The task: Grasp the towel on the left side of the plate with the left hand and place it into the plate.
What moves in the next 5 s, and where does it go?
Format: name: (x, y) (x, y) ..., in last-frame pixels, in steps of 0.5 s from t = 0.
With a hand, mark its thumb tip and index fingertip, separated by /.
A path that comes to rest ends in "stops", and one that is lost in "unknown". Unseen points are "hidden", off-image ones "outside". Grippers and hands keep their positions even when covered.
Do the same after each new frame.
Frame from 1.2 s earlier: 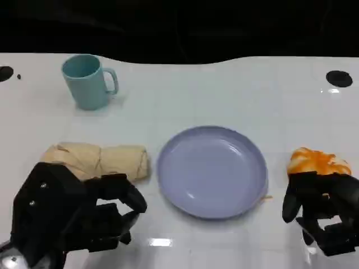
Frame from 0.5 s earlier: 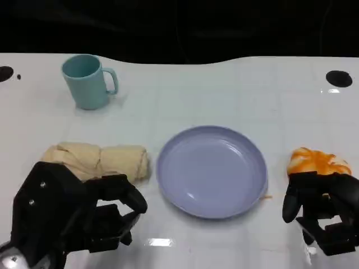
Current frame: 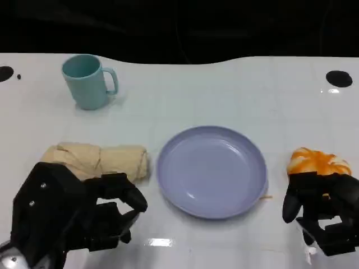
rolled beige towel: (95, 163) (95, 163) (95, 163) (95, 163) (95, 163) (95, 163) (93, 161) (106, 142) (141, 139) (182, 155) (196, 169)
left black robot hand: (137, 212)/(145, 208) (138, 210)/(151, 187) (126, 210)/(135, 156) (117, 198)/(124, 149) (107, 187)/(113, 143) (103, 178)/(111, 144) (97, 174)/(108, 144) (106, 158)/(119, 125) (138, 156)/(154, 122) (177, 172)/(197, 137) (186, 181)/(215, 138)
right black robot hand: (297, 219)/(287, 220) (296, 218)/(287, 220) (296, 219)/(286, 221) (295, 220)/(285, 222) (294, 221)/(284, 223) (293, 221)/(283, 224) (292, 222)/(281, 224) (291, 221)/(280, 223) (291, 224)/(280, 225) (292, 227)/(281, 229) (291, 228)/(281, 230)

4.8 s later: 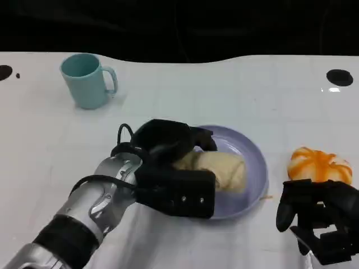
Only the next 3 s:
left black robot hand: (188, 182)/(214, 150) (182, 180)/(217, 122) (178, 186)/(189, 129) (153, 190)/(170, 176) (139, 195)/(157, 191) (127, 200)/(145, 197) (121, 203)/(137, 201)

